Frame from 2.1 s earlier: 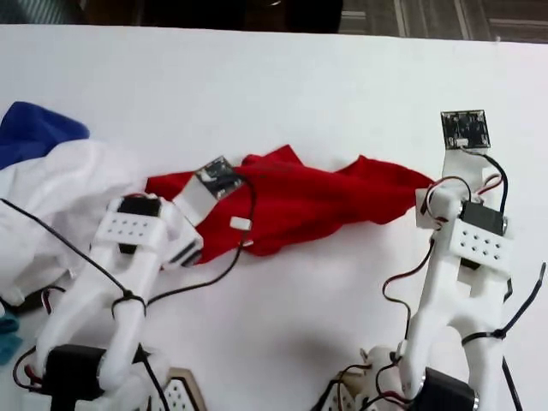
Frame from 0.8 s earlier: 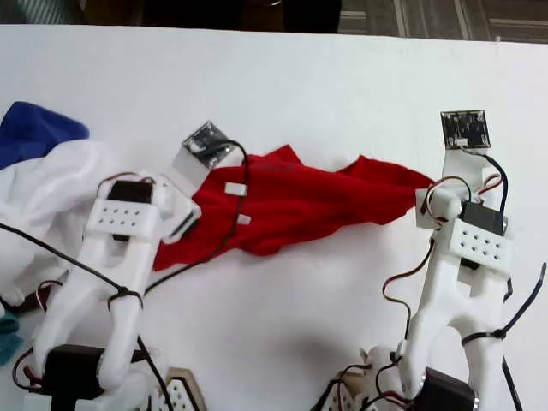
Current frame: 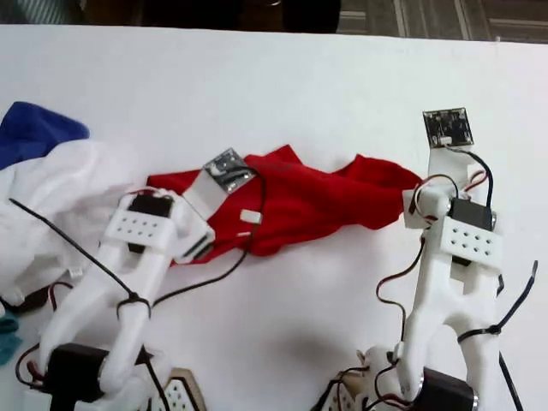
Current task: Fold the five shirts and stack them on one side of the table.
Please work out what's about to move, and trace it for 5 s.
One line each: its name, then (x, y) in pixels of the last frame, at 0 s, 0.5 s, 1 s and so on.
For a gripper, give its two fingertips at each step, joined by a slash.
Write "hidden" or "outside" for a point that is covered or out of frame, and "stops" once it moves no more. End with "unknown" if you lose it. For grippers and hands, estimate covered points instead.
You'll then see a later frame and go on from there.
red shirt: (271, 206) (269, 197) (268, 188) (273, 174) (306, 172) (317, 211) (318, 251) (311, 283) (305, 302) (298, 298) (301, 292)
left gripper: (176, 209)/(181, 215) (158, 182)/(165, 189) (140, 156)/(149, 163) (114, 129)/(125, 137) (64, 147)/(76, 156) (62, 162)/(73, 172) (61, 183)/(72, 193) (43, 210)/(59, 222) (32, 217)/(50, 230) (32, 211)/(50, 222) (27, 217)/(45, 228)
right gripper: (416, 193)/(424, 193) (432, 162)/(442, 161) (449, 130)/(459, 130) (478, 94)/(491, 94) (523, 77)/(538, 78) (528, 139)/(545, 140) (521, 210)/(542, 212) (515, 259)/(540, 263) (523, 278)/(544, 285) (527, 272)/(546, 282) (520, 282)/(543, 291)

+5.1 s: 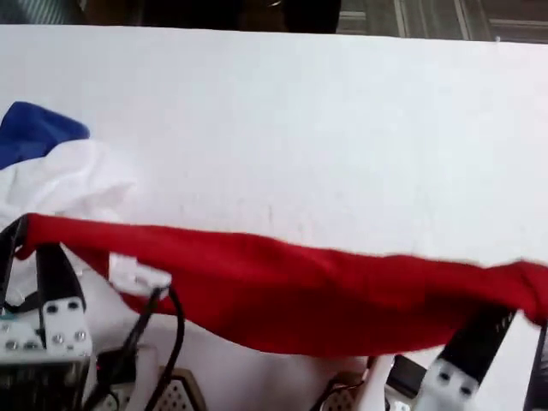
red shirt: (301, 291) (295, 296) (291, 253) (274, 240) (272, 194) (271, 170) (272, 176) (273, 189) (274, 199) (274, 206) (274, 214)
left gripper: (26, 218)/(44, 229) (25, 221)/(44, 234) (55, 175)/(71, 184) (100, 137)/(111, 145) (126, 85)/(135, 90) (140, 64)/(149, 68) (147, 88)/(155, 93) (152, 122)/(159, 126) (153, 150)/(160, 154) (148, 175)/(155, 179) (146, 213)/(153, 217)
right gripper: (519, 284)/(542, 293) (517, 285)/(541, 292) (512, 201)/(530, 204) (449, 152)/(463, 151) (431, 86)/(443, 85) (415, 58)/(424, 57) (399, 86)/(408, 85) (384, 124)/(392, 123) (379, 153)/(386, 150) (390, 175)/(397, 172) (392, 223)/(399, 219)

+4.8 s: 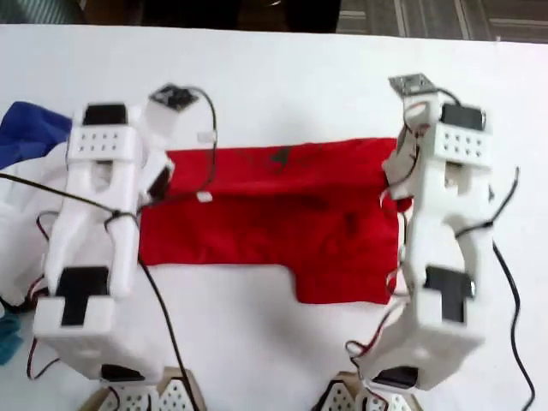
left gripper: (146, 196)/(152, 200) (146, 238)/(153, 242) (140, 241)/(154, 252) (141, 220)/(162, 236) (153, 191)/(178, 208) (153, 175)/(179, 191) (151, 163)/(176, 178) (151, 164)/(177, 179) (147, 193)/(173, 209) (144, 223)/(168, 239) (142, 243)/(164, 259)
right gripper: (396, 196)/(403, 193) (386, 263)/(393, 259) (383, 282)/(397, 274) (374, 259)/(395, 248) (359, 216)/(384, 203) (363, 201)/(389, 188) (372, 193)/(398, 180) (373, 203)/(398, 190) (356, 234)/(382, 219) (342, 257)/(366, 240) (335, 269)/(357, 251)

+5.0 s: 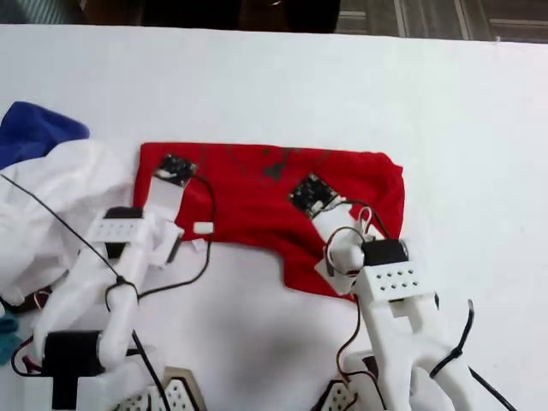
left gripper: (142, 243)/(164, 259) (142, 243)/(164, 259) (142, 243)/(164, 259) (142, 243)/(164, 259) (142, 243)/(164, 259) (148, 219)/(171, 235) (154, 194)/(178, 211) (150, 192)/(175, 207) (144, 194)/(169, 208) (134, 166)/(158, 180) (135, 186)/(159, 200)
right gripper: (335, 269)/(357, 251) (335, 266)/(350, 254) (336, 267)/(344, 259) (331, 272)/(345, 260) (326, 278)/(345, 260) (343, 242)/(363, 227) (359, 205)/(381, 193) (377, 192)/(397, 180) (395, 184)/(414, 172) (392, 181)/(413, 169) (353, 229)/(375, 214)

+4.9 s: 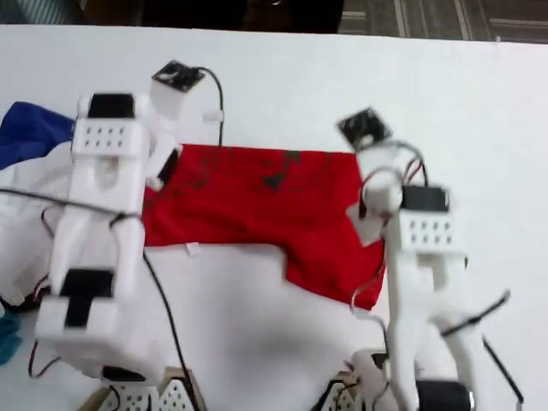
left gripper: (138, 171)/(162, 186) (126, 246)/(150, 259) (128, 260)/(152, 272) stops
right gripper: (360, 218)/(382, 204) (326, 276)/(345, 257) (325, 296)/(343, 277) (327, 307)/(343, 288) (328, 304)/(339, 291) (328, 296)/(337, 286) (326, 291)/(342, 275) (327, 303)/(344, 284) (326, 316)/(342, 296) (330, 309)/(340, 296) (335, 292)/(341, 285)

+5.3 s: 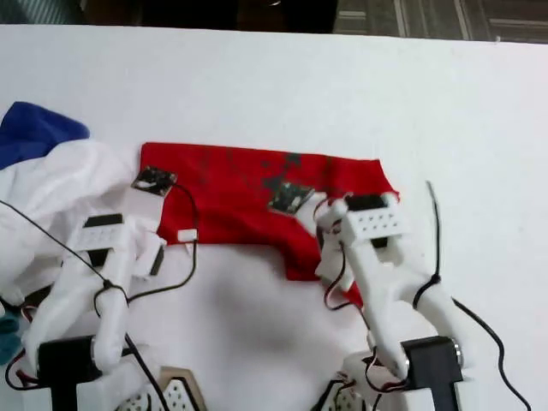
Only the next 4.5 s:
red shirt: (274, 208) (268, 194) stops
right gripper: (339, 283)/(345, 276) (343, 210)/(349, 203) (340, 206)/(349, 196) (337, 203)/(348, 189) (318, 194)/(333, 178) (314, 179)/(331, 164) (354, 192)/(370, 178) (383, 199)/(400, 186) (370, 195)/(387, 183) (367, 196)/(384, 184)

